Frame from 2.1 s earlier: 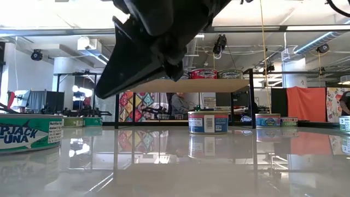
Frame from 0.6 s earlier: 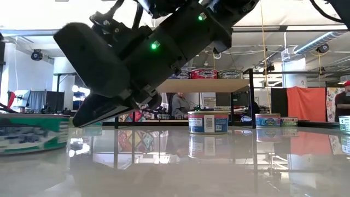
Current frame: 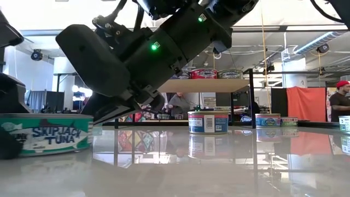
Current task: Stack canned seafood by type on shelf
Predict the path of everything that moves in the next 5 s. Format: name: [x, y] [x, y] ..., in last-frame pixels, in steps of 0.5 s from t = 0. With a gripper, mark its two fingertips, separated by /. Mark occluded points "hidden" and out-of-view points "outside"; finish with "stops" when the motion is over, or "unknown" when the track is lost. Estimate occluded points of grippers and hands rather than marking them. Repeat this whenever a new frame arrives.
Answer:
teal skipjack tuna can: [45, 135] [62, 114] [97, 65] [129, 27] [156, 37] [153, 47] [147, 58] [148, 64] stops
robot's left gripper: [52, 138]/[26, 152] [48, 118]/[13, 127] [104, 47]/[86, 34] [130, 38]/[123, 29] [156, 45]/[152, 39] [153, 53]/[149, 48] [147, 64]/[143, 60] [146, 70]/[142, 66] [148, 69]/[144, 63] [150, 76]/[147, 70] [144, 73]/[141, 67]
robot's right gripper: [77, 124]/[78, 124] [97, 84]/[97, 84] [139, 17]/[139, 18] [173, 13]/[173, 13] [194, 20]/[194, 20] [210, 28]/[210, 28] [202, 35]/[202, 35] [167, 29]/[167, 29] [149, 52]/[149, 52] [140, 64]/[140, 64] [141, 68]/[141, 68]

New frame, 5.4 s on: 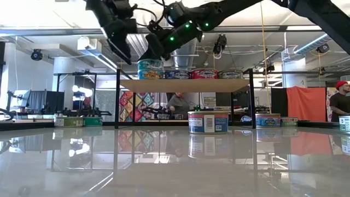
teal skipjack tuna can: [150, 65] [150, 65] [150, 65] [150, 65] [153, 65] [156, 65] stops
teal skipjack tuna can: [93, 121] [93, 121] [93, 121] [93, 121] [93, 121] [93, 121] [93, 121] [91, 123] [75, 124] [45, 128] [34, 130]
wooden shelf with black frame: [185, 97] [185, 97] [185, 97] [185, 97] [187, 97] [191, 97] stops
light blue can with yellow lettering: [150, 74] [150, 74] [150, 74] [150, 74] [153, 74] [156, 74] stops
navy blue can: [177, 74] [177, 74] [177, 74] [177, 74] [179, 74] [183, 74] stops
red can: [204, 74] [204, 74] [204, 74] [204, 74] [206, 74] [211, 74] stops
dark olive can: [230, 74] [230, 74] [230, 74] [230, 74] [233, 74] [237, 74] stops
robot's left gripper: [131, 64]/[130, 58] [93, 79]/[103, 81] [94, 95]/[102, 96] [96, 101]/[97, 100] [116, 103]/[116, 103] [101, 111]/[101, 111] [89, 118]/[89, 118] [86, 123]/[86, 123] [70, 124]/[71, 123] [42, 115]/[43, 114] outside
robot's right gripper: [139, 64]/[139, 64] [150, 32]/[150, 32] [166, 30]/[166, 30] [168, 39]/[168, 39] [169, 41]/[169, 41] [169, 41]/[169, 41] [168, 34]/[168, 34] outside outside outside outside

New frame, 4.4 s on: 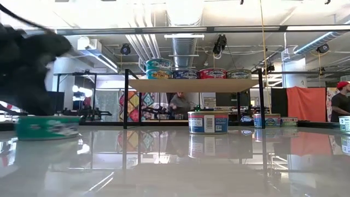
teal skipjack tuna can: [48, 127] [36, 129] [31, 130] [31, 130] [33, 130] [27, 130] [22, 130] [25, 131] [33, 131] [42, 131] [50, 130]
robot's left gripper: [48, 119]/[48, 118] outside outside outside outside outside outside outside [24, 136]/[14, 136] [38, 134]/[28, 136] [37, 135]/[26, 139]
robot's right gripper: outside outside [120, 13]/[121, 13] [97, 98]/[97, 98] [79, 122]/[79, 122] [71, 120]/[71, 120] [71, 103]/[72, 103] [78, 113]/[79, 113] [78, 132]/[79, 132] [83, 128]/[84, 128] [106, 111]/[106, 111]

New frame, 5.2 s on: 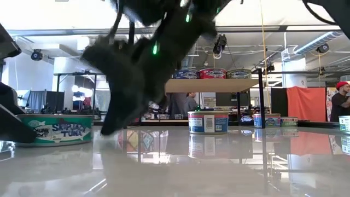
teal skipjack tuna can: [54, 130] [56, 128] [62, 125] [83, 75] [128, 31] [148, 40] [157, 56] [159, 64] hidden hidden hidden
robot's left gripper: [44, 133]/[34, 138] [65, 130]/[60, 136] [76, 125]/[74, 132] [87, 84]/[85, 78] [136, 41]/[139, 31] [152, 39]/[156, 34] [161, 61]/[163, 57] [162, 69]/[164, 62] [161, 72]/[162, 64] stops
robot's right gripper: [105, 130]/[105, 130] [92, 141]/[92, 141] [92, 142]/[93, 142] [135, 65]/[135, 65] [166, 8]/[166, 8] [179, 42]/[179, 42] [178, 53]/[178, 53] [168, 56]/[168, 57] [159, 63]/[159, 63] stops

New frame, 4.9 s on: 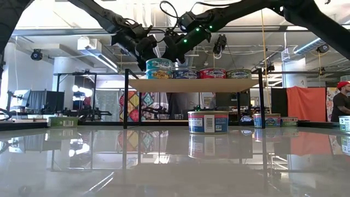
robot's left gripper: [162, 72]/[163, 64] [162, 73]/[163, 66] [161, 73]/[162, 66] [159, 71]/[159, 64] [161, 72]/[157, 67] [161, 73]/[156, 67] [165, 72]/[157, 67] [166, 72]/[157, 68] [167, 71]/[158, 68] [168, 70]/[159, 67] [168, 68]/[159, 65]
robot's right gripper: [158, 66]/[158, 66] [159, 67]/[159, 67] [159, 67]/[159, 67] [159, 67]/[159, 67] [160, 68]/[160, 68] [157, 64]/[157, 64] [158, 63]/[158, 63] [163, 66]/[163, 66] [155, 54]/[155, 54] [158, 61]/[158, 61] [159, 65]/[159, 65]

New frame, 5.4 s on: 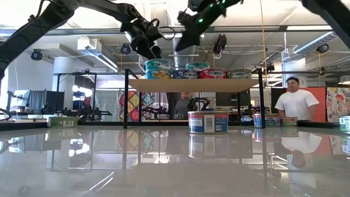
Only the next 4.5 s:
teal skipjack tuna can: [197, 67] [197, 67] [196, 67] [195, 67] [192, 67] [189, 68] [181, 69] [177, 70] stops
robot's left gripper: [164, 65]/[157, 62] [160, 60]/[153, 53] [157, 61]/[151, 53] [157, 61]/[150, 53] [156, 62]/[150, 53] [156, 62]/[150, 53] [157, 61]/[150, 52] [158, 61]/[151, 52] [158, 60]/[152, 50] [158, 59]/[152, 49]
robot's right gripper: [174, 51]/[174, 51] [195, 59]/[195, 59] [184, 66]/[184, 66] [195, 65]/[195, 65] [184, 64]/[184, 64] [186, 68]/[186, 68] [172, 69]/[172, 69] [181, 61]/[181, 61] [171, 70]/[171, 70] [169, 64]/[169, 64]

